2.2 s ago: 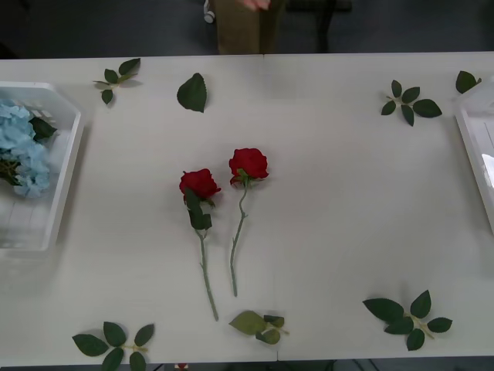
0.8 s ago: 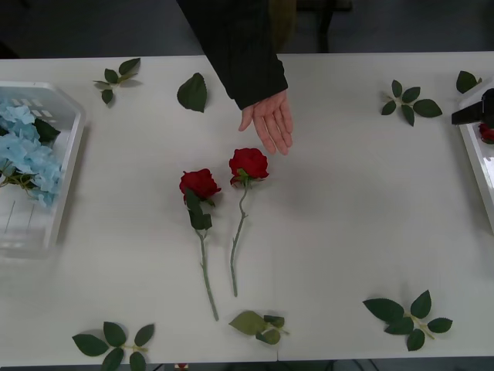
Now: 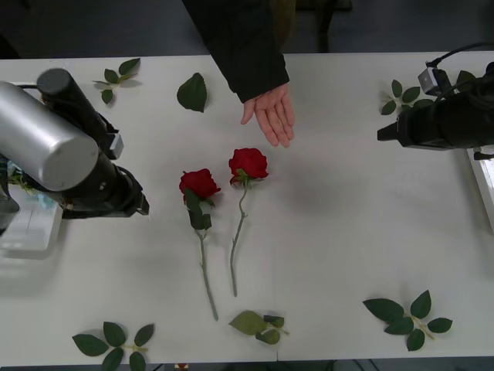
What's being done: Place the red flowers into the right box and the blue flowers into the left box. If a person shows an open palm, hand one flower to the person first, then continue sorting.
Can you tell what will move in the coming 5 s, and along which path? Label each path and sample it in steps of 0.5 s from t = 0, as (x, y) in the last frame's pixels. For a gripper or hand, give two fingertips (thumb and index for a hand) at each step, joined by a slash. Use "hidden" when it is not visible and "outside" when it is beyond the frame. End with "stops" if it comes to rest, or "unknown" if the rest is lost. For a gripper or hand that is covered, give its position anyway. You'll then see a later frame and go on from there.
red rose with leaves: (201, 240) (201, 240) (201, 240) (201, 240) (199, 239) (176, 228) (123, 168) (187, 100) (244, 88) (268, 83) (270, 81)
robot's left gripper: (145, 210)/(96, 210) (189, 251)/(145, 246) (213, 263)/(171, 262) (222, 243)/(182, 242) (207, 238)/(197, 238) (174, 234)/(173, 234) (114, 177)/(113, 176) (186, 105)/(186, 105) (261, 81)/(260, 80) (278, 102)/(277, 101) (276, 102)/(275, 101)
robot's right gripper: (381, 135)/(412, 138) (363, 128)/(395, 126) (346, 145)/(377, 140) (355, 142)/(383, 141) (356, 141)/(383, 141) (350, 141)/(376, 140) (353, 136)/(358, 130) (330, 161)/(326, 149) (298, 174)/(299, 158) (271, 140)/(280, 128) (259, 134)/(259, 134)

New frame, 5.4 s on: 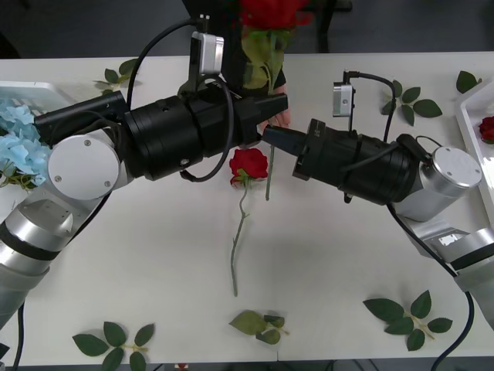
red rose with leaves: (272, 80) (308, 46) (306, 24) (297, 9) (298, 9) (298, 9) (299, 9) hidden hidden hidden hidden
human hand: (243, 120)/(274, 141) (244, 118)/(275, 140) (222, 79)/(247, 102) (206, 38)/(223, 62) (232, 27)/(246, 45) (257, 15)/(269, 28) (278, 6)/(287, 14) outside outside outside outside
robot's left gripper: (284, 98)/(270, 91) (300, 103)/(266, 87) (301, 102)/(267, 88) (302, 101)/(268, 88) (302, 101)/(268, 88) (302, 101)/(268, 88) (302, 101)/(269, 88) (303, 101)/(270, 88) (261, 166)/(233, 163) (181, 187)/(138, 190) (216, 176)/(171, 180)
robot's right gripper: (263, 130)/(263, 129) (309, 85)/(310, 85) (293, 36)/(294, 36) (291, 30)/(292, 30) (289, 26)/(290, 26) (289, 26)/(290, 25) (284, 35)/(312, 31) (390, 59)/(410, 59) (367, 140)/(394, 129) (347, 157)/(374, 142) (352, 157)/(380, 142)

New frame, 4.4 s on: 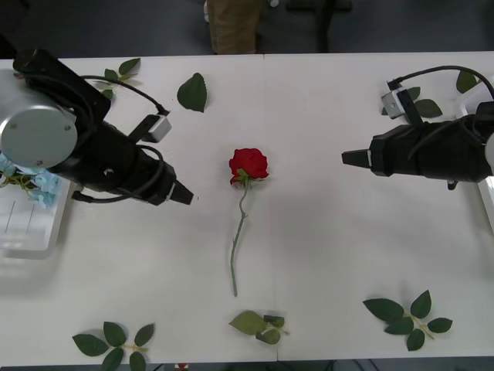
red rose with bare stem: (244, 216) (244, 216) (244, 216) (244, 216) (243, 216) (239, 216) (227, 198) (193, 134) (243, 66) (295, 68) (305, 72)
robot's left gripper: (186, 197)/(148, 189) (207, 175)/(162, 179) (233, 199)/(189, 196) (256, 204)/(215, 206) (254, 215)/(213, 212) (238, 215)/(227, 214) (223, 210)/(222, 210) (193, 133)/(192, 133) (244, 62)/(244, 61) (308, 87)/(307, 87) (309, 88)/(308, 88)
robot's right gripper: (345, 156)/(372, 141) (351, 157)/(379, 142) (352, 157)/(381, 142) (354, 161)/(383, 146) (355, 161)/(384, 146) (356, 162)/(384, 148) (356, 162)/(385, 147) (353, 160)/(381, 147) (365, 165)/(369, 147) (312, 158)/(324, 142) (276, 135)/(293, 124)

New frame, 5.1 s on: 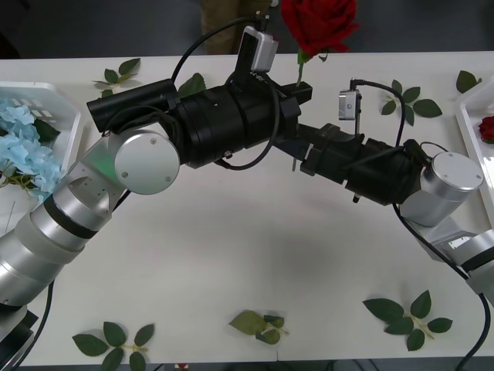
red rose with bare stem: (305, 73) (313, 72) (341, 71) (441, 73) (492, 89) hidden (409, 40) (376, 19) (243, 23) (249, 25) (254, 26)
human hand: outside outside outside outside (243, 80)/(270, 103) (243, 119)/(267, 141) (239, 126)/(264, 148) (239, 126)/(262, 148) (208, 106)/(218, 115) (227, 74)/(236, 81) (245, 42)/(255, 47)
robot's left gripper: (309, 88)/(308, 88) (312, 90)/(307, 86) (334, 101)/(296, 80) (333, 101)/(294, 80) (222, 142)/(203, 107) (161, 170)/(150, 136) (191, 185)/(181, 157) stops
robot's right gripper: (273, 135)/(288, 126) (279, 131)/(279, 130) (299, 123)/(299, 123) (425, 131)/(426, 131) outside (490, 142)/(491, 141) (402, 97)/(403, 97) (368, 71)/(369, 70) (259, 66)/(261, 66) (261, 48)/(262, 48) (252, 49)/(271, 45)

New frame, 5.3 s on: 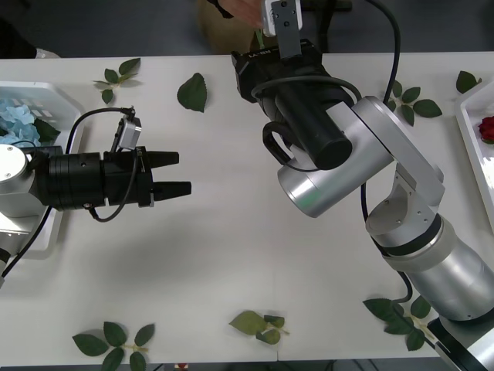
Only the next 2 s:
robot's right gripper: (237, 53)/(285, 41) (255, 67)/(304, 52) (326, 100)/(362, 89) (307, 164)/(337, 149) (294, 171)/(318, 148)

